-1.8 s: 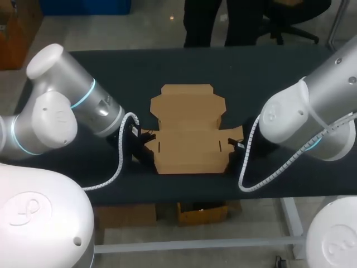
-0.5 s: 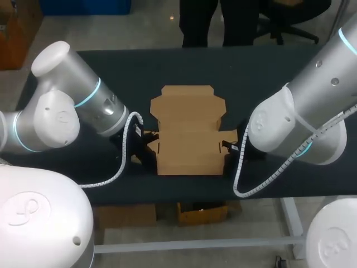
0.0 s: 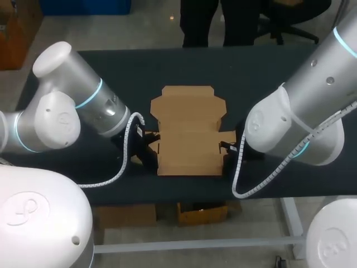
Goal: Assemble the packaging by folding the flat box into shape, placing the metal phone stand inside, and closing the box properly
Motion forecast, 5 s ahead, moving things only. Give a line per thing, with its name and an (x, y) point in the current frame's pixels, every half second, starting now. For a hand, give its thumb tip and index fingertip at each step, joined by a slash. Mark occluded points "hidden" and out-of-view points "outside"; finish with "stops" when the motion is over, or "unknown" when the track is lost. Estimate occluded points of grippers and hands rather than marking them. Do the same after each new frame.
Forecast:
robot's left gripper: (155, 163) (155, 163) (156, 164) (158, 164) (159, 165) (161, 166) (163, 166) (164, 166) (166, 166) stops
robot's right gripper: (228, 167) (227, 167) (227, 168) (227, 169) (225, 169) (223, 170) stops

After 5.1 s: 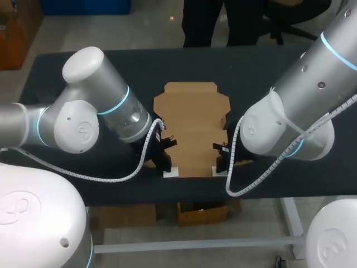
white stick with blue tip: hidden hidden hidden hidden hidden hidden hidden (182, 97) (198, 96) (215, 94) (221, 80)
hand on the left: outside outside outside outside outside outside outside (182, 49)/(172, 56) (195, 46)/(185, 54) (208, 43)/(198, 52) (208, 34)/(199, 43)
robot's left gripper: (167, 166) (167, 167) (168, 168) (167, 166) (162, 160) (155, 149) (149, 139) (143, 132) (138, 128) (130, 128) (122, 126)
robot's right gripper: (221, 169) (224, 169) (224, 170) (223, 168) (229, 162) (240, 152) (252, 136) (257, 125) (261, 123) (265, 122) (270, 119)

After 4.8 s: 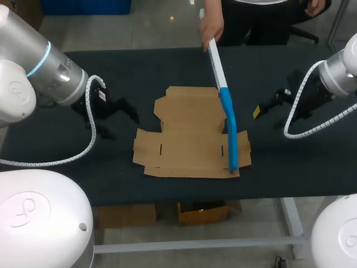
white stick with blue tip: (224, 93) (216, 62) (207, 31) (240, 16) (283, 4) (272, 5) (248, 8) (252, 6) (269, 2) (276, 2) (270, 3)
hand on the left: (215, 41)/(205, 51) (198, 23)/(189, 30) (180, 5)/(173, 9) outside outside outside outside outside outside outside outside
hand on the right: (312, 7)/(307, 13) (287, 5)/(286, 10) (262, 3)/(264, 7) outside outside outside outside outside (282, 2)/(288, 4) outside outside
robot's left gripper: (125, 127) (121, 124) (118, 123) (118, 123) (117, 121) (116, 122) (116, 126) (116, 128) (117, 132) (118, 139) (116, 146)
robot's right gripper: (268, 121) (272, 118) (273, 117) (273, 117) (273, 117) (275, 117) (277, 121) (280, 125) (280, 130) (277, 139) (273, 146)

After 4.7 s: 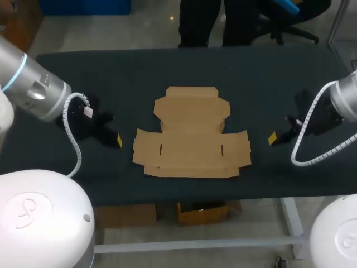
white stick with blue tip: (281, 2) (262, 4) (242, 7) (223, 9) (234, 17) (241, 15) (218, 12) (198, 11) (204, 13) (214, 15) (234, 13)
hand on the right: outside outside outside outside (288, 4)/(291, 8) (281, 2)/(287, 5) outside outside outside outside (277, 5)/(282, 12)
robot's left gripper: (117, 142) (115, 147) (115, 147) (116, 148) (125, 159) (126, 167) (128, 169) (128, 171) (128, 172) (129, 172) (132, 169)
robot's right gripper: (275, 141) (272, 147) (271, 148) (273, 148) (268, 162) (263, 167) (258, 170) (255, 173) (251, 174) (246, 175) (246, 176)

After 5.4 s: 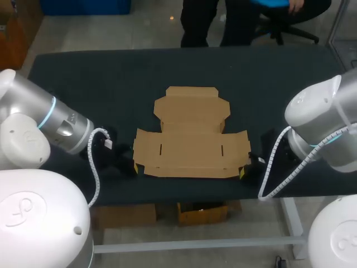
robot's left gripper: (133, 169) (136, 171) (136, 173) (138, 173) (140, 173) (142, 174) (143, 173) (145, 172) stops
robot's right gripper: (245, 176) (244, 177) (244, 178) (243, 177) (242, 176) (240, 175) (240, 173) (239, 173) (238, 173) (237, 172) (236, 170)

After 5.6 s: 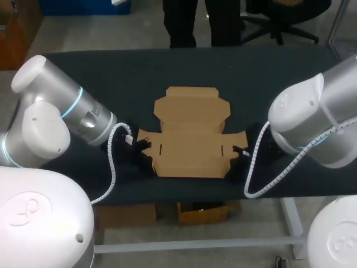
robot's left gripper: (151, 167) (154, 167) (158, 168) (159, 169) (160, 170) (161, 169) (164, 171) (164, 173) (163, 172) (156, 166) (149, 160)
robot's right gripper: (232, 171) (230, 171) (229, 171) (227, 172) (223, 172) (222, 173) (222, 175) (220, 177) (220, 176) (229, 171) (241, 164)

